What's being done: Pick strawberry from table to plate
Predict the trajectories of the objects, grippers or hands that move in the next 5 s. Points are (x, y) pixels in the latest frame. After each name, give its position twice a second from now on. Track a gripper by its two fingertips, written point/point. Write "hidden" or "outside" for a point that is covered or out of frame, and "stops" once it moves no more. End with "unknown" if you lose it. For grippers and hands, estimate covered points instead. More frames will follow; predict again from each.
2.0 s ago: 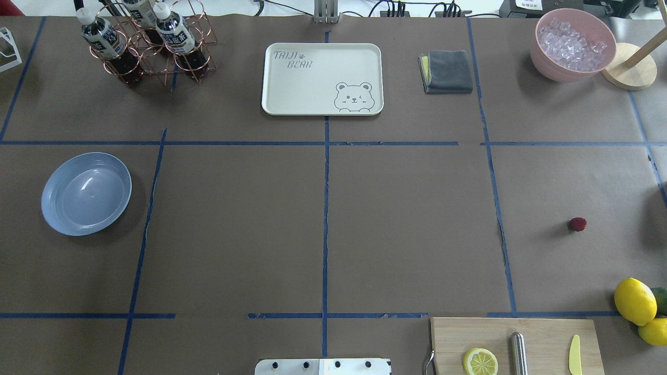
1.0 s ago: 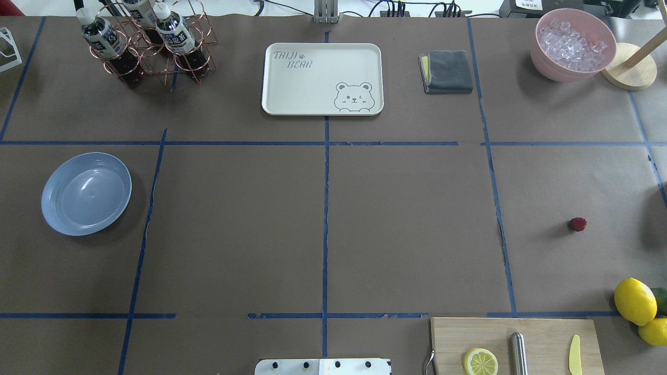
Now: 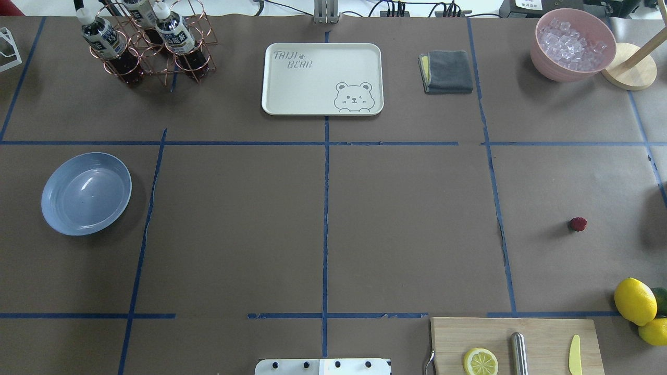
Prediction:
blue plate: (87, 194) (87, 194) (87, 194) (90, 194) (106, 187) (173, 165) (277, 171) (319, 205) (327, 215) stops
robot's left gripper: outside outside/(16, 157) (39, 181)/(58, 182) (49, 187)/(64, 188) (66, 181)/(67, 181) (119, 161)/(120, 160) (233, 169)/(234, 168) (279, 209)/(281, 209) (282, 214)/(283, 214) (253, 197)/(282, 198) (103, 112)/(142, 125)
robot's right gripper: outside outside outside outside outside outside outside outside outside outside (658, 107)/outside

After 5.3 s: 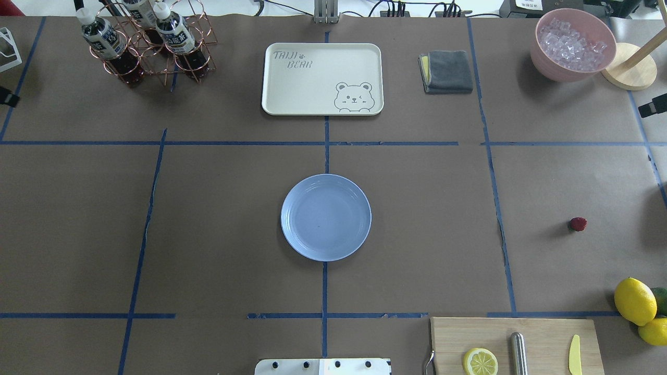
red strawberry: (577, 224) (577, 224) (577, 224) (577, 224) (577, 224) (576, 224) (528, 202) (418, 176) hidden hidden hidden
robot's left gripper: outside/(19, 104) outside outside outside outside outside outside outside stops
robot's right gripper: (637, 114)/outside (619, 125)/(653, 116) (579, 169)/(613, 160) (553, 203)/(584, 194) (559, 224)/(587, 214) (561, 230)/(577, 224) (524, 210)/(535, 206) (411, 185)/(424, 183) (320, 197)/(334, 197) (304, 213)/(318, 212) (315, 215)/(328, 214)

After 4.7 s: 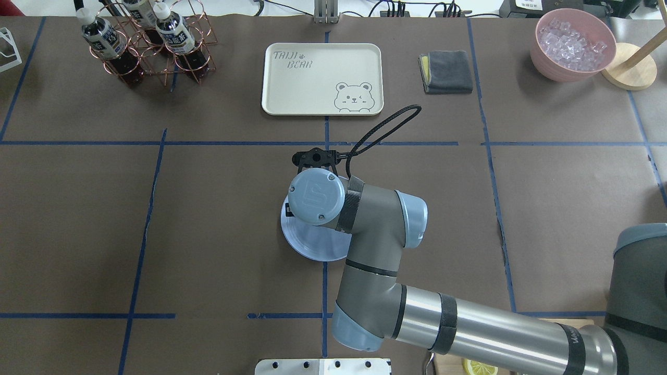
robot's right gripper: (309, 214)/(323, 213) (315, 215)/(329, 214) (305, 213)/(341, 211) (358, 163)/(398, 159) (514, 110)/(550, 98) outside outside outside outside stops

